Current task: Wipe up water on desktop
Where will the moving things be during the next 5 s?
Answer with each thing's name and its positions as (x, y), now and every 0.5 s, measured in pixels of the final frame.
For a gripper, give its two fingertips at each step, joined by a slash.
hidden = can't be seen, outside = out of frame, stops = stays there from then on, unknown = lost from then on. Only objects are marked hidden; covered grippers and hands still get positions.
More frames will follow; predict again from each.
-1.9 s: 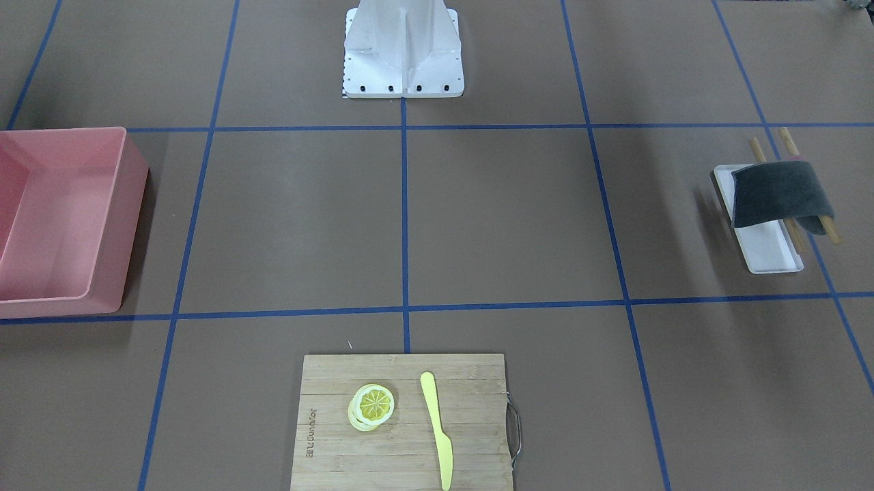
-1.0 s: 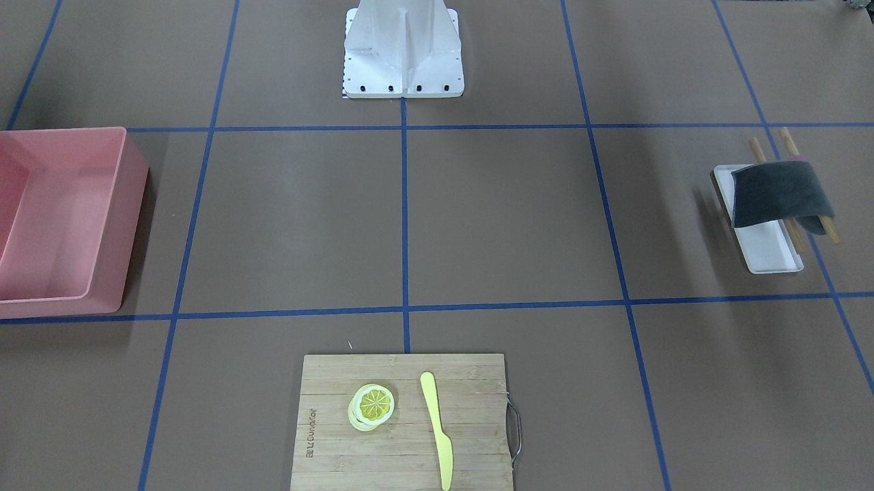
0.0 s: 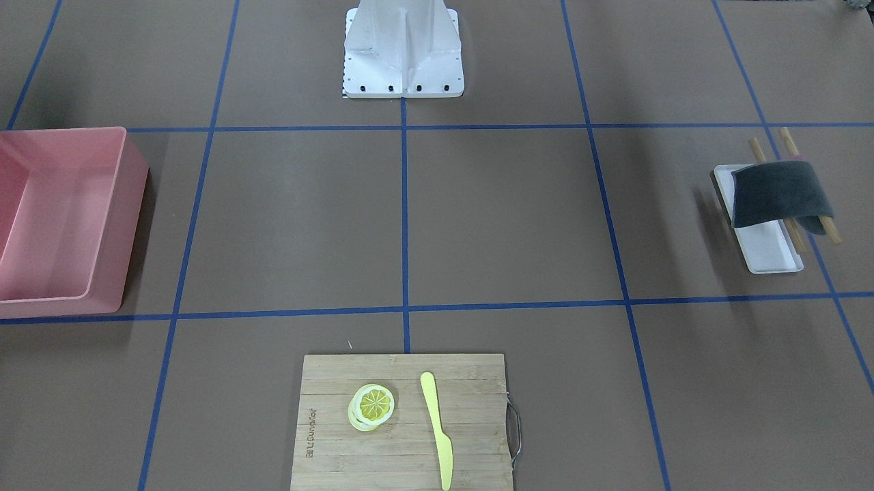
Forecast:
dark gray cloth: (781, 195) (781, 195) (781, 195) (781, 195) (781, 195) (781, 195) (782, 195) (783, 195) (784, 196) (785, 203) (785, 217)
robot's left gripper: outside outside outside/(839, 210) (851, 213)/(812, 202) (840, 201)/(808, 192) (832, 200)/(809, 193) (824, 200)/(814, 197) (819, 199)/(818, 199) (810, 193)/(808, 192) (817, 194)/(815, 193) (826, 209)/(825, 209)

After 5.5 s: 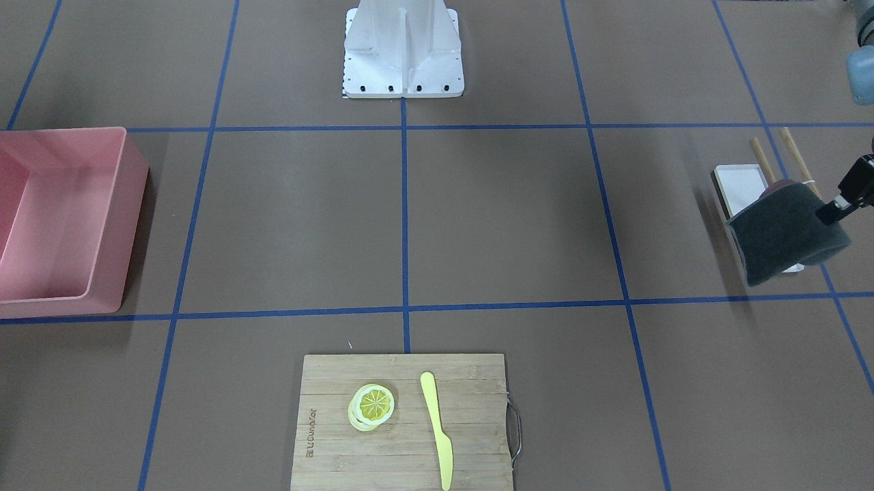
dark gray cloth: (785, 232) (681, 241) (578, 242) (483, 239) (418, 232) (383, 224) (347, 216) (324, 210) (321, 206) stops
robot's left gripper: (824, 222)/(824, 222) (738, 231)/(737, 231) (596, 239)/(595, 239) (496, 231)/(495, 231) (434, 227)/(433, 227) (379, 228)/(378, 228) (346, 211)/(345, 212) (334, 198)/(333, 198) (332, 192)/(331, 192) (327, 185)/(326, 185) (325, 180)/(324, 180)
robot's right gripper: outside outside (3, 234)/outside (111, 231)/(50, 255) (204, 217)/(146, 248) (281, 199)/(227, 229) (326, 183)/(275, 210) (329, 186)/(281, 210) (322, 193)/(278, 215) (316, 200)/(283, 216) (306, 207)/(291, 214)

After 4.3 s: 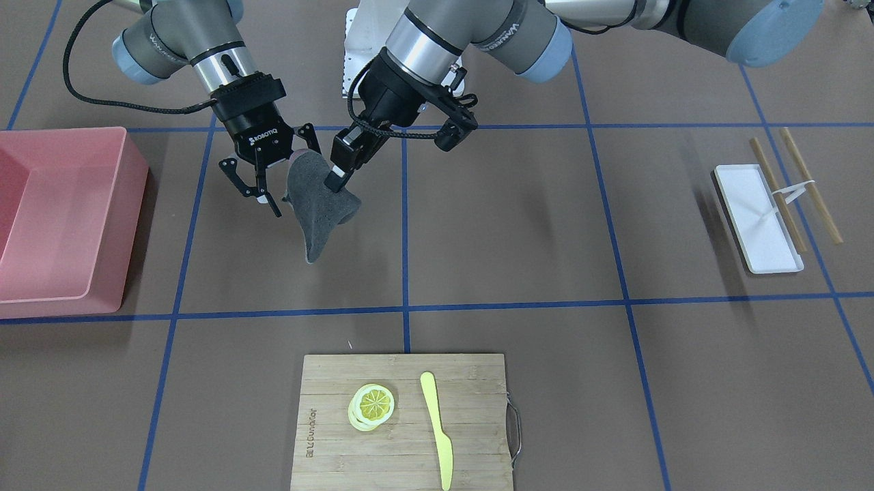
dark gray cloth: (320, 203) (319, 202) (319, 201) (317, 201) (314, 203) (310, 205) (303, 209) (290, 214) (278, 219) (255, 226) (228, 238)
robot's left gripper: (330, 189)/(329, 189) (324, 180)/(324, 181) (326, 181)/(325, 181) (363, 181)/(356, 182) (414, 185)/(383, 189) (478, 197)/(430, 199) (550, 218)/(492, 208) (697, 234)/(627, 224) outside/(837, 211) outside outside
robot's right gripper: (319, 196)/(279, 216) (312, 202)/(285, 216) (298, 210)/(296, 211) (295, 210)/(293, 211) (293, 211)/(292, 212) (288, 215)/(287, 216) (285, 217)/(283, 217) (277, 221)/(275, 222) (261, 230)/(260, 230) (240, 228)/(238, 228) (185, 234)/(183, 234)

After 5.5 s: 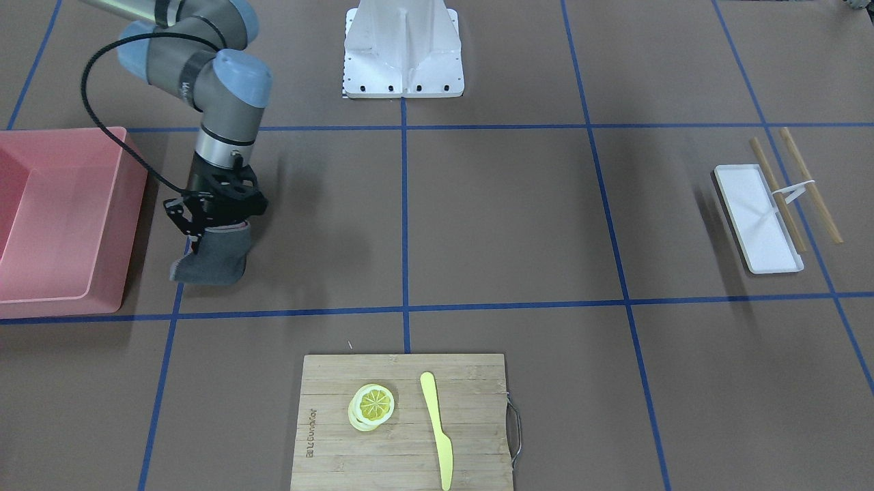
dark gray cloth: (214, 255) (283, 255) (260, 238) (227, 220) (257, 214) (314, 214) (342, 213) (262, 206) (183, 199) (92, 190) (32, 194)
robot's right gripper: (213, 252)/(211, 252) (302, 242)/(301, 242) (333, 219)/(332, 219) (233, 206)/(232, 206) (173, 199)/(172, 199) (270, 207)/(269, 207) (362, 201)/(361, 201) (350, 158)/(348, 158) (212, 172)/(210, 172) (47, 183)/(45, 183) outside

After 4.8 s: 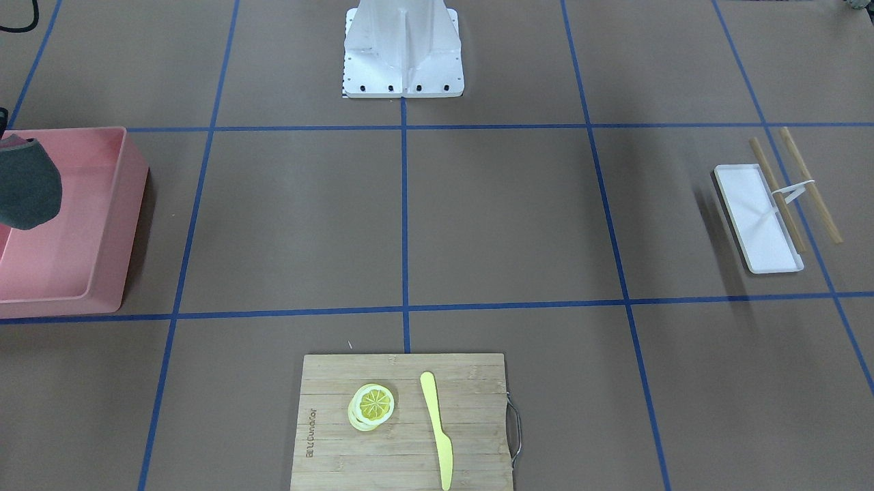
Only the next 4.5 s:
dark gray cloth: (25, 183) (46, 213) (55, 225) stops

